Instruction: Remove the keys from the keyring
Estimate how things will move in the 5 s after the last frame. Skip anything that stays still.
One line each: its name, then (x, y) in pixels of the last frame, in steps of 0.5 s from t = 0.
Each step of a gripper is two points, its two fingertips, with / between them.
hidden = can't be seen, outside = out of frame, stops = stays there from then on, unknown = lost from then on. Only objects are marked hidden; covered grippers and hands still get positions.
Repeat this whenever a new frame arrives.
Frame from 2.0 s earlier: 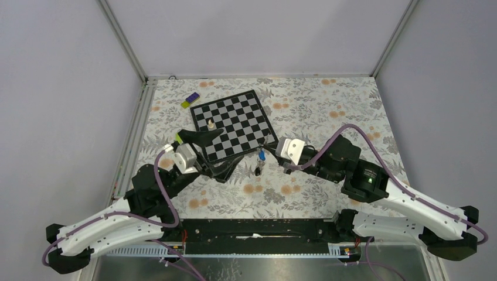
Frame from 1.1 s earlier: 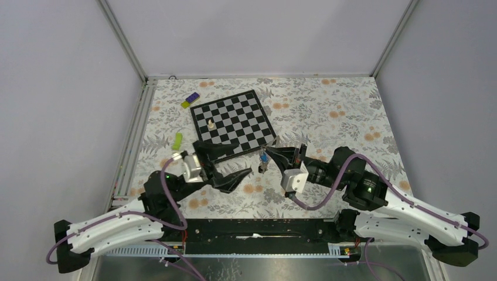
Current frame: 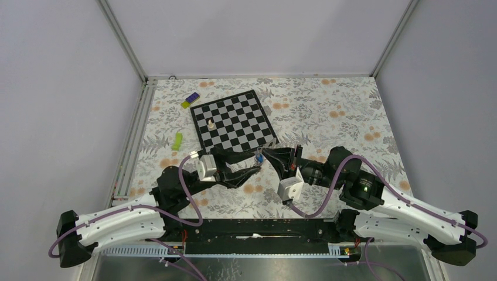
large metal keyring: (263, 155) (261, 161) stops

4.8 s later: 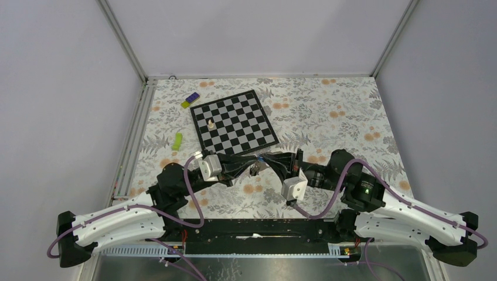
large metal keyring: (260, 163) (260, 163) (260, 165) (259, 168) (260, 169) (256, 166) (255, 168) (251, 176) (263, 199) (265, 205) (257, 195)
key with blue tag: (259, 159) (259, 159) (259, 160) (258, 162) (258, 162) (255, 159) (255, 160) (258, 170) (261, 194) (257, 199) (256, 192)
robot's left gripper: (257, 158)/(257, 158) (257, 158)/(257, 159) (255, 156)/(255, 156) (254, 157)/(255, 157) (255, 157)/(255, 158) (253, 157)/(253, 158) (248, 151)/(248, 152) (254, 167)/(254, 167) (262, 188)/(262, 189) (259, 195)/(259, 195) (258, 189)/(258, 189)
robot's right gripper: (263, 156)/(263, 156) (262, 156)/(262, 156) (263, 152)/(263, 152) (264, 157)/(264, 157) (264, 157)/(264, 157) (265, 159)/(265, 159) (271, 159)/(272, 154) (269, 166)/(270, 159) (275, 179)/(275, 172) (277, 189)/(277, 182) (268, 190)/(269, 184)

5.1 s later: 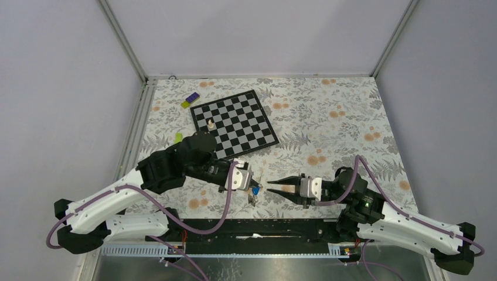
large metal keyring: (255, 191) (258, 191) (261, 192) (264, 193) (263, 192) (263, 191) (266, 185) (269, 178) (272, 173) stops
key with blue tag: (256, 189) (256, 188) (257, 187) (258, 186) (258, 184) (258, 183) (258, 181) (258, 179) (257, 177) (249, 174) hidden
robot's left gripper: (258, 187)/(258, 187) (259, 185)/(259, 185) (260, 184)/(260, 184) (261, 184)/(261, 184) (261, 184)/(261, 184) (262, 183)/(262, 183) (263, 183)/(263, 183) (259, 186)/(259, 187) (256, 173)/(256, 174) (248, 169)/(248, 170) (242, 176)/(250, 182)
robot's right gripper: (267, 188)/(267, 183) (263, 188)/(264, 180) (262, 187)/(263, 181) (261, 185)/(262, 180) (262, 183)/(262, 182) (268, 181)/(268, 181) (272, 179)/(272, 179) (273, 178)/(273, 178) (272, 164)/(272, 164) (278, 157)/(278, 157) (278, 158)/(278, 158)

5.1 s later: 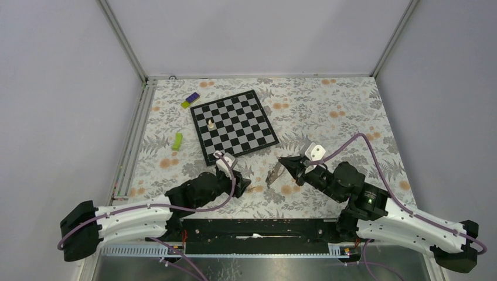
large metal keyring: (275, 172) (277, 181) (279, 190) (279, 192) (282, 188) (279, 189) (279, 190) (282, 190) (285, 184) (273, 183) (262, 184)
robot's left gripper: (240, 173)/(250, 180) (240, 165)/(253, 179) (260, 176)/(264, 197) (271, 183)/(271, 203) (275, 184)/(275, 204) (278, 188)/(277, 206) (278, 192)/(278, 202) (280, 194)/(280, 200) (281, 195)/(281, 196) (267, 186)/(267, 187) (257, 178)/(257, 178)
robot's right gripper: (280, 158)/(280, 158) (285, 162)/(285, 162) (284, 179)/(284, 179) (283, 183)/(283, 183) (281, 182)/(281, 182) (281, 181)/(281, 181) (281, 181)/(281, 181) (282, 182)/(282, 182) (284, 181)/(284, 181) (285, 177)/(285, 177) (283, 179)/(284, 177)

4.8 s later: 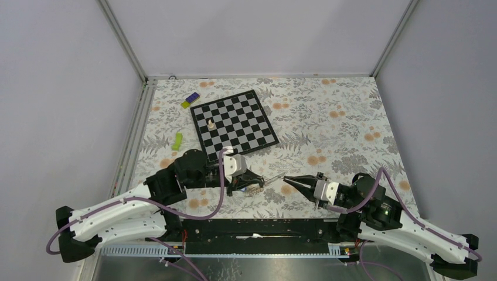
large metal keyring: (266, 183) (258, 185) (252, 185) (253, 181) (256, 177) (256, 176) (257, 176) (258, 178) (260, 187) (262, 192) (262, 192)
robot's left gripper: (261, 179)/(261, 179) (255, 177)/(255, 177) (253, 172)/(253, 172) (252, 170)/(252, 170) (254, 164)/(254, 164) (258, 162)/(258, 162) (259, 162)/(258, 162) (259, 169)/(259, 169) (261, 177)/(261, 177) (264, 180)/(264, 180) (264, 181)/(264, 181)
robot's right gripper: (283, 179)/(284, 177) (282, 180)/(283, 175) (275, 188)/(278, 175) (266, 183)/(269, 171) (262, 181)/(265, 169) (260, 176)/(263, 164) (262, 173)/(265, 162) (270, 176)/(273, 164) (267, 186)/(267, 175) (265, 184)/(265, 176) (264, 182)/(264, 177)

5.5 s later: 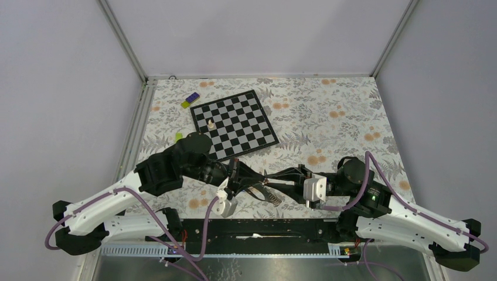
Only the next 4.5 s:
large metal keyring: (262, 192) (263, 191) (263, 186) (272, 175) (269, 169) (265, 164) (267, 160) (272, 158) (276, 153) (278, 148)
robot's left gripper: (264, 181)/(264, 181) (264, 180)/(263, 180) (270, 162)/(262, 191) (253, 152)/(255, 187) (239, 128)/(255, 159) (263, 138)/(273, 168) (267, 140)/(276, 167) (270, 143)/(276, 159) (276, 145)/(281, 158) (278, 149)/(279, 150)
robot's right gripper: (264, 182)/(264, 177) (264, 179)/(264, 179) (265, 172)/(265, 172) (269, 160)/(269, 160) (272, 148)/(272, 148) (273, 145)/(273, 145) (273, 146)/(273, 146) (277, 141)/(277, 141) (279, 138)/(279, 138) (282, 135)/(282, 135)

